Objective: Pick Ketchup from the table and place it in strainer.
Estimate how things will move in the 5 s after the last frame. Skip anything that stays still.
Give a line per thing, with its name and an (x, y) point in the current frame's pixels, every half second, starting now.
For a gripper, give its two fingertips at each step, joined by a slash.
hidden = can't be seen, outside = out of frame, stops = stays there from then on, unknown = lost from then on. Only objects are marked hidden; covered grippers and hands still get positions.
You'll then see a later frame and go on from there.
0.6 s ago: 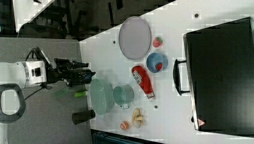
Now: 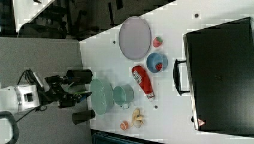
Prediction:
red ketchup bottle: (143, 82) (143, 82) (143, 82) (143, 82) (143, 82) (142, 81) (127, 83) (111, 86) (98, 89) (93, 96) (94, 98)
black robot gripper: (80, 79)/(92, 93) (107, 83)/(116, 86) (124, 84)/(133, 83) (133, 83)/(142, 82) (139, 82)/(148, 81) (139, 81)/(146, 80) (124, 84)/(131, 82) (107, 86)/(115, 85) (94, 90)/(102, 89) (89, 97)/(97, 96) (91, 99)/(98, 98)

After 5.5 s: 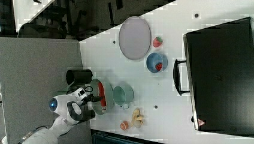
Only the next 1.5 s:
black robot gripper: (98, 99)/(103, 97) (93, 93)/(100, 98) (87, 87)/(97, 98) (82, 81)/(94, 98)

